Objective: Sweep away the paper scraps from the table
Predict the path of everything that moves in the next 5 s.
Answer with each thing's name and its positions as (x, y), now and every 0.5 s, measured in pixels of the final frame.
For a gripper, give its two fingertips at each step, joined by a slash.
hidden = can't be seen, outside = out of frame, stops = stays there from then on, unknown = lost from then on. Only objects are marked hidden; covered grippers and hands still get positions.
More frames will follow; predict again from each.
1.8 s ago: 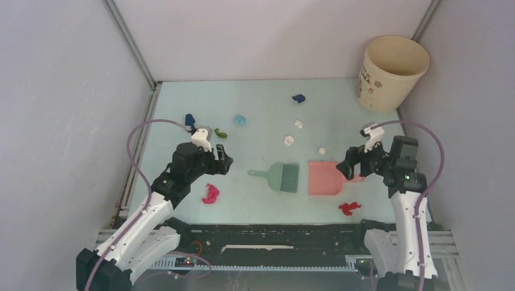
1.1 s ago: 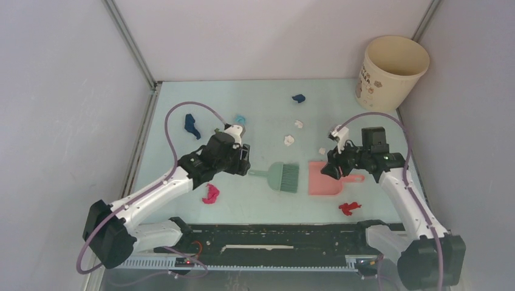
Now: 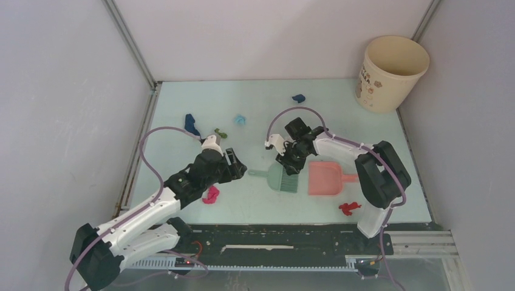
green hand brush: (279, 176) (279, 177) (278, 177) (277, 175) (276, 174) (275, 174) (275, 174) (274, 175) (273, 176) (272, 176) (265, 175)
robot's left gripper: (231, 170)/(245, 167) (236, 171)/(249, 168) (238, 177)/(250, 173) (238, 176)/(248, 172) (239, 167)/(247, 162) (246, 168)/(252, 163) (246, 167)/(254, 160) (240, 166)/(248, 160) (246, 167)/(250, 164) (247, 164)/(248, 164) (242, 161)/(242, 160)
robot's right gripper: (288, 174)/(290, 170) (288, 173)/(288, 173) (286, 168)/(288, 165) (282, 178)/(282, 178) (280, 177)/(280, 177) (280, 177)/(280, 177) (279, 177)/(279, 177) (278, 178)/(278, 178) (277, 179)/(277, 179) (280, 183)/(281, 178) (291, 167)/(293, 157)

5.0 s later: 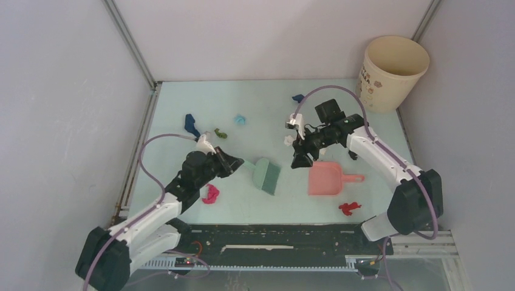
green hand brush: (265, 174) (271, 184) (272, 190) (275, 190) (279, 189) (286, 201) stops
robot's left gripper: (242, 160)/(242, 160) (249, 165)/(250, 166) (254, 167)/(254, 167) (253, 168)/(253, 168) (252, 166)/(254, 168) (252, 185)/(257, 193) (255, 189)/(257, 193) (260, 196)/(261, 197) stops
robot's right gripper: (291, 167)/(293, 157) (280, 180)/(278, 170) (276, 191)/(274, 187) (284, 180)/(281, 168) (279, 190)/(279, 189) (288, 205)/(288, 205) (287, 207)/(286, 207) (286, 207)/(286, 207) (286, 207)/(285, 207) (285, 208)/(285, 207) (295, 190)/(292, 185)

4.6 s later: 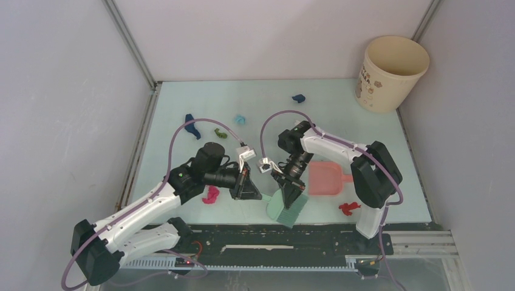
green hand brush: (285, 206) (283, 204) (280, 202) (276, 203) (273, 204) (272, 203) (315, 184) (363, 192) (345, 196) (318, 191) (302, 178)
pink dustpan: (328, 178) (328, 178) (328, 178) (328, 178) (328, 178) (328, 176) (363, 145) (405, 158) (389, 180) (367, 198) (350, 203)
red paper scrap: (348, 208) (348, 208) (348, 208) (348, 208) (348, 208) (348, 208) (348, 208) (348, 208) hidden hidden (296, 193)
robot's left gripper: (262, 197)/(262, 197) (261, 198)/(261, 198) (259, 196)/(259, 196) (255, 200)/(255, 200) (254, 200)/(254, 200) (254, 200)/(254, 200) (293, 180)/(293, 180) (347, 182)/(347, 182) (332, 192)/(332, 192) (300, 180)/(300, 180) (286, 170)/(286, 170)
robot's right gripper: (285, 207)/(285, 207) (308, 173)/(307, 168) (356, 172)/(364, 163) (355, 182)/(358, 166) (357, 186)/(358, 173) (356, 184)/(357, 179) (387, 167)/(391, 163) (427, 191)/(433, 188) (415, 209)/(420, 205) (398, 219)/(401, 214) (383, 216)/(384, 210)

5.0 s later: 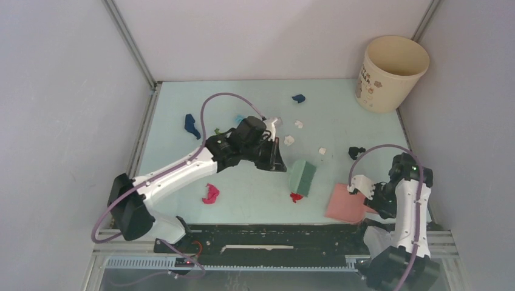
green hand brush: (301, 177) (283, 179) (283, 185) (297, 165) (281, 122) (284, 137) (300, 160) (309, 139) (307, 131) (319, 143) (341, 152)
pink dustpan: (348, 203) (340, 203) (332, 201) (329, 195) (331, 189) (328, 185) (325, 180) (335, 174) (346, 184) (344, 183) (350, 176)
red paper scrap: (296, 193) (296, 192) (304, 196) (317, 197) (317, 189) (314, 184) (318, 184) (335, 184) (346, 193) (345, 192) (349, 185)
large white paper scrap: (289, 140) (289, 140) (289, 140) hidden (289, 140) (297, 149) (314, 169) (336, 176) (349, 185) (346, 184) (351, 178)
small white paper scrap: (322, 150) (322, 150) (322, 150) (322, 150) (322, 150) (322, 150) (322, 150) (322, 150) (322, 150) (327, 154) (345, 167)
robot's left gripper: (285, 169)/(285, 169) (258, 153)/(258, 153) (279, 174)/(279, 174) (291, 170)/(291, 170) (281, 109)/(281, 109) (285, 132)/(285, 132) (295, 165)/(295, 165) (300, 133)/(300, 133) (302, 126)/(302, 126) (315, 138)/(315, 138) (335, 152)/(335, 152)
robot's right gripper: (383, 216)/(384, 210) (375, 214)/(376, 209) (363, 214)/(364, 209) (358, 208)/(360, 203) (359, 208)/(362, 204) (353, 204)/(357, 200) (347, 199)/(350, 196) (357, 196)/(361, 192) (374, 208)/(379, 204) (368, 207)/(372, 204) (367, 203)/(372, 200)

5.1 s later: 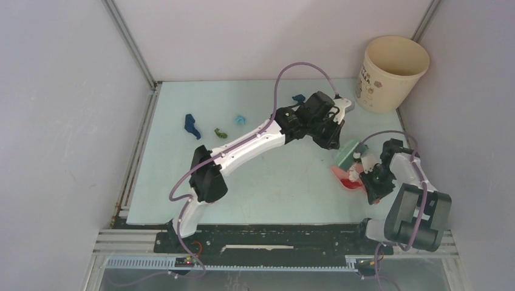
green hand brush: (348, 154) (358, 138) (358, 136) (310, 144) (321, 134) (350, 141) (334, 143) (299, 128) hidden hidden hidden
pink dustpan: (353, 174) (370, 180) (379, 184) (373, 182) (369, 181) (372, 183) (368, 183) (358, 181) (342, 179) (338, 178) (336, 171)
red paper scrap: (351, 183) (368, 189) (378, 193) (372, 191) (370, 190) (372, 192) (369, 192) (360, 190) (346, 188) (342, 187) (339, 180)
black paper scrap: (360, 152) (360, 152) (360, 152) (358, 151) (357, 151) hidden hidden (293, 150) stops
large white paper scrap: (353, 176) (372, 182) (383, 186) (377, 183) (374, 182) (377, 184) (373, 184) (363, 181) (346, 179) (342, 179) (340, 172)
small white paper scrap: (352, 172) (371, 176) (383, 178) (376, 176) (373, 174) (376, 177) (371, 177) (360, 174) (342, 171) (337, 170) (336, 163)
robot's left gripper: (338, 147)/(338, 147) (349, 116)/(349, 116) (347, 134)/(347, 134) (301, 140)/(301, 140) (309, 128)/(309, 128) (348, 143)/(348, 143) (320, 146)/(320, 146) (287, 132)/(287, 132) (277, 104)/(277, 104) (287, 114)/(287, 114) (302, 131)/(302, 131)
robot's right gripper: (371, 202)/(375, 200) (391, 211)/(396, 210) (395, 216)/(400, 214) (392, 212)/(397, 210) (390, 209)/(395, 206) (394, 213)/(398, 211) (393, 213)/(398, 210) (386, 204)/(390, 201) (372, 200)/(375, 196) (367, 199)/(370, 196) (364, 192)/(367, 189)

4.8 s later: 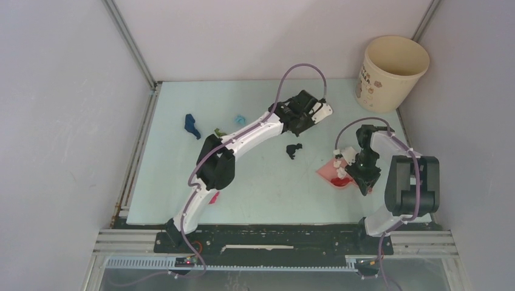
green hand brush: hidden (320, 153) (303, 126) (303, 134) (309, 150) (312, 143) (288, 136) (274, 150) (276, 158) (281, 165) (285, 175)
pink dustpan: (337, 172) (334, 169) (335, 169) (332, 170) (328, 170) (325, 167) (327, 163) (333, 146) (352, 107) (366, 77) (390, 52)
red paper scrap: (340, 181) (337, 178) (338, 178) (335, 179) (330, 179) (331, 175) (334, 171) (341, 156) (359, 117) (372, 89) (390, 69)
black paper scrap: (293, 150) (293, 150) (293, 150) (302, 157) (314, 167) (324, 173) (330, 172) (335, 156) (353, 117) (366, 89) (385, 67)
large white paper scrap: (341, 173) (338, 170) (339, 170) (336, 171) (331, 171) (332, 169) (335, 166) (341, 150) (360, 111) (374, 83) hidden
small white paper scrap: (337, 164) (334, 160) (335, 161) (331, 161) (327, 161) (326, 159) (329, 155) (336, 139) (357, 101) (374, 73) hidden
crumpled white paper scrap: hidden (310, 163) (312, 163) (316, 166) (321, 171) (321, 168) (323, 164) (330, 148) (349, 107) (365, 78) (388, 56)
robot's left gripper: (300, 128)/(300, 128) (319, 146)/(319, 146) (302, 127)/(302, 127) (276, 128)/(276, 128) (303, 141)/(303, 141) (303, 136)/(303, 136) (276, 128)/(276, 128) (260, 151)/(260, 151) (263, 155)/(263, 155) (269, 162)/(269, 162) (274, 171)/(274, 171)
robot's right gripper: (365, 193)/(368, 190) (359, 191)/(363, 188) (361, 193)/(365, 190) (363, 193)/(366, 190) (356, 191)/(359, 187) (352, 189)/(355, 185) (355, 185)/(358, 182) (360, 174)/(363, 171) (378, 137)/(383, 134) (388, 105)/(394, 102) (403, 88)/(409, 86)

